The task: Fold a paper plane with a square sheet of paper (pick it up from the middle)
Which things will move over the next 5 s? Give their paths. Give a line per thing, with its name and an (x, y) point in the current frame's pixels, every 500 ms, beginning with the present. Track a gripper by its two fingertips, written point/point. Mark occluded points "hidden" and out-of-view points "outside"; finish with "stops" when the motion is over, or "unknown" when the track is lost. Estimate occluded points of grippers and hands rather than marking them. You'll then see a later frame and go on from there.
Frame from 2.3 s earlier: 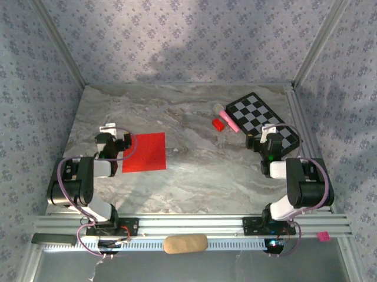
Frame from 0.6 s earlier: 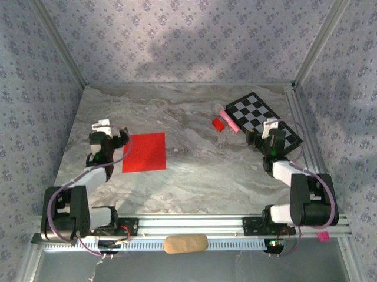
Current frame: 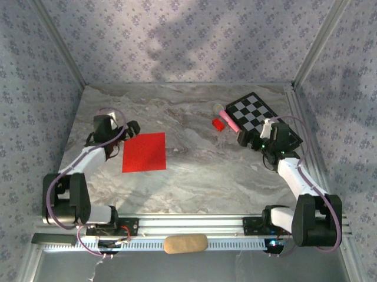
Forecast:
red square paper sheet: (144, 152) (144, 152) (154, 154) (170, 159) stops
robot's left gripper: (120, 133)/(136, 126) (145, 146)/(161, 142) (155, 149)/(171, 145) (169, 154)/(186, 151) (148, 146)/(167, 141) (154, 155)/(174, 153) (156, 156)/(176, 157) (158, 161)/(178, 162) stops
robot's right gripper: (240, 135)/(258, 139) (227, 143)/(243, 146) (227, 149)/(244, 152) (232, 150)/(249, 154) (218, 159)/(234, 160) (212, 159)/(229, 161) (213, 162)/(231, 164) stops

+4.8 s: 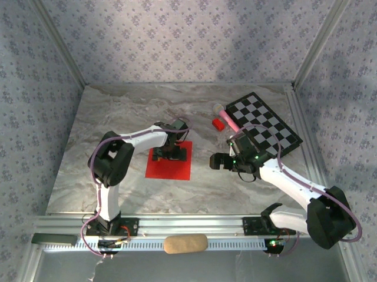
red square paper sheet: (170, 159) (170, 159) (170, 159) (170, 159) (170, 159) (170, 159) (171, 157) (183, 150) (195, 152) (196, 160) (194, 162)
robot's left gripper: (160, 160)/(180, 161) (161, 160)/(180, 161) (161, 160)/(180, 161) (161, 160)/(180, 160) (163, 160)/(178, 160) (165, 160)/(175, 160) (166, 156)/(174, 156) (177, 150)/(184, 147) (191, 153)/(197, 150) (191, 162)/(196, 159) (186, 165)/(195, 161)
robot's right gripper: (213, 163)/(232, 165) (213, 163)/(232, 165) (213, 163)/(232, 165) (213, 163)/(232, 165) (214, 163)/(233, 165) (217, 158)/(236, 160) (220, 155)/(240, 160) (228, 151)/(245, 159) (226, 148)/(239, 155) (222, 150)/(233, 155) (218, 155)/(230, 160)

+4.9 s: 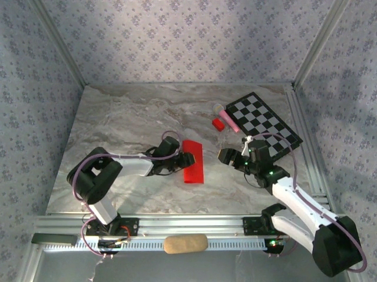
robot's left gripper: (186, 165)/(193, 161) (179, 165)/(191, 161) (176, 163)/(187, 160) stops
robot's right gripper: (219, 154)/(231, 159) (215, 155)/(227, 160) (211, 159)/(221, 162) (207, 161)/(214, 163) (206, 162)/(213, 164) (205, 163)/(211, 164) (205, 162)/(210, 164) (205, 162)/(211, 164) (205, 162)/(211, 164) (202, 164)/(204, 165) (196, 166)/(197, 166)

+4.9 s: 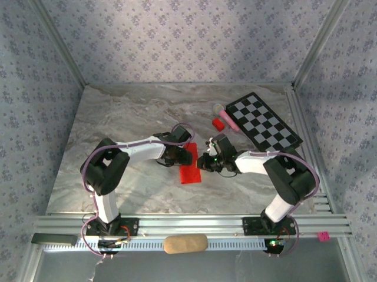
robot's right gripper: (197, 165)/(198, 166) (197, 167)/(197, 167) (197, 167)/(197, 167) (196, 166)/(197, 166) (211, 153)/(214, 154) (217, 161)/(221, 162) (217, 161)/(220, 163) (216, 163)/(219, 164) (213, 163)/(217, 165) (208, 164)/(211, 165) (198, 162)/(198, 162)

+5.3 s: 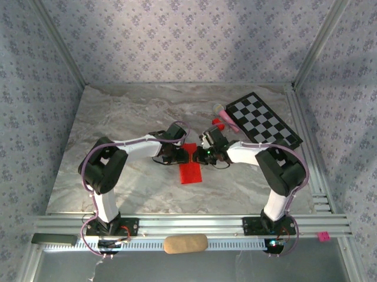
robot's left gripper: (177, 163)/(186, 162) (178, 162)/(186, 162) (178, 152)/(181, 151) (187, 155)/(187, 154) (185, 162)/(185, 161) (182, 165)/(182, 165) (187, 164)/(187, 164) (184, 171)/(184, 171) (188, 170)/(188, 169) (185, 178)/(185, 178) (186, 176)/(186, 176)

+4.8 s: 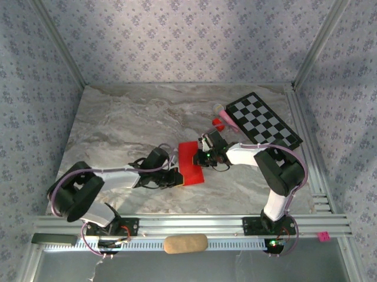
robot's left gripper: (184, 182)/(184, 182) (188, 175)/(188, 175) (185, 183)/(185, 183) (181, 189)/(182, 189) (184, 158)/(185, 158) (183, 158)/(183, 158) (182, 160)/(182, 160) (181, 154)/(182, 154) (181, 154)/(181, 154) (182, 149)/(183, 149) (179, 149)/(179, 149)

